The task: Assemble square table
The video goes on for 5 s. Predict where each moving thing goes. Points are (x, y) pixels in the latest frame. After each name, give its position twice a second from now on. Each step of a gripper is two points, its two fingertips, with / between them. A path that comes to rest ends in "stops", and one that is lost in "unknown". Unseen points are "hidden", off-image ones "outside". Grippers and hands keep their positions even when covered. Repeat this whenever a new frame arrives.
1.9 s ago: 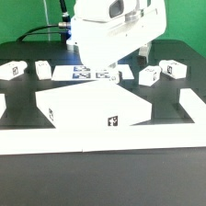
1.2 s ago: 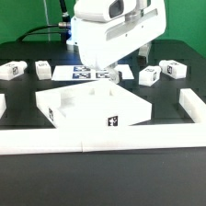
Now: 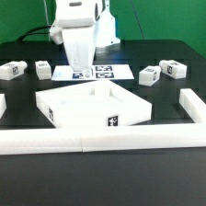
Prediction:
white square tabletop: (92, 106) (92, 106) (92, 106) (92, 106) (92, 106) (91, 105) (88, 104) (97, 106) (121, 110) (149, 111) (151, 111)
gripper: (88, 76)/(91, 61) (75, 74)/(67, 63) (68, 76)/(61, 65) (60, 84)/(51, 76) (67, 96)/(59, 86) (65, 98)/(60, 90) (62, 94)/(61, 93) (63, 94)/(63, 93) (100, 99)/(99, 97) (122, 99)/(122, 97) (126, 99)/(126, 97)

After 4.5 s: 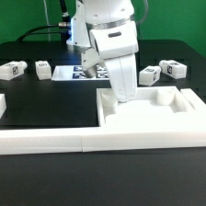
white square tabletop: (149, 111) (151, 111) (152, 111) stops
gripper: (122, 99)/(122, 97) (126, 99)/(126, 97) (127, 102)/(125, 94) (128, 105)/(124, 91) (128, 105)/(124, 91) (139, 81)/(142, 68) (151, 71)/(166, 59) (169, 63)/(194, 54) (181, 62)/outside (172, 60)/(196, 55) (171, 60)/(194, 54)

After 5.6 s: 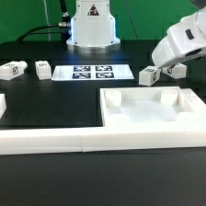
white table leg: (174, 69) (174, 69) (174, 69) (175, 69) (174, 56) (173, 36) (173, 35) (180, 29) (183, 26) (178, 27) (177, 37)
gripper: (171, 66)/(193, 59) (170, 70)/(192, 63) (172, 73)/(190, 66) (176, 71)/(185, 67) (176, 65)/(185, 62) (173, 30)/(184, 27) (171, 30)/(183, 27) (178, 15)/(192, 12) (175, 14)/(190, 11) (166, 7)/(183, 6) (167, 22)/(184, 20)

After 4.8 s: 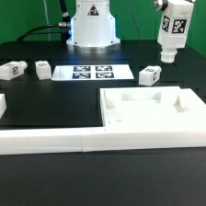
white table leg: (174, 28) (180, 50) (185, 71) (189, 85) (192, 89) (194, 92) (193, 94) stops
gripper: (164, 9)/(182, 8) (184, 51)/(201, 47) (189, 58)/(204, 54) (177, 68)/(194, 64) (181, 71)/(197, 67) (183, 75)/(199, 71) (181, 77)/(200, 72) (172, 79)/outside (172, 79)/outside (181, 69)/outside (180, 69)/outside

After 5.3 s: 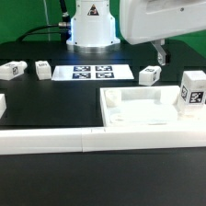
gripper: (168, 63)/outside (171, 66)/outside (178, 73)/outside (178, 85)/outside (186, 85)/outside (186, 84)/outside (184, 82)/(201, 84) (183, 82)/(196, 86) (171, 84)/outside (171, 85)/outside (165, 92)/(203, 83)

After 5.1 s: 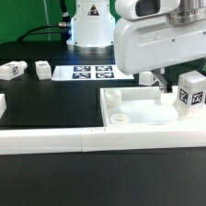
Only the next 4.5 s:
gripper: (165, 92)/(203, 83) (176, 89)/(195, 86) (180, 86)/(198, 88) (191, 85)/(202, 90) (185, 83)/outside (174, 85)/outside (173, 90)/outside (181, 88)/(203, 87) (180, 87)/(196, 89) (191, 85)/(198, 90)

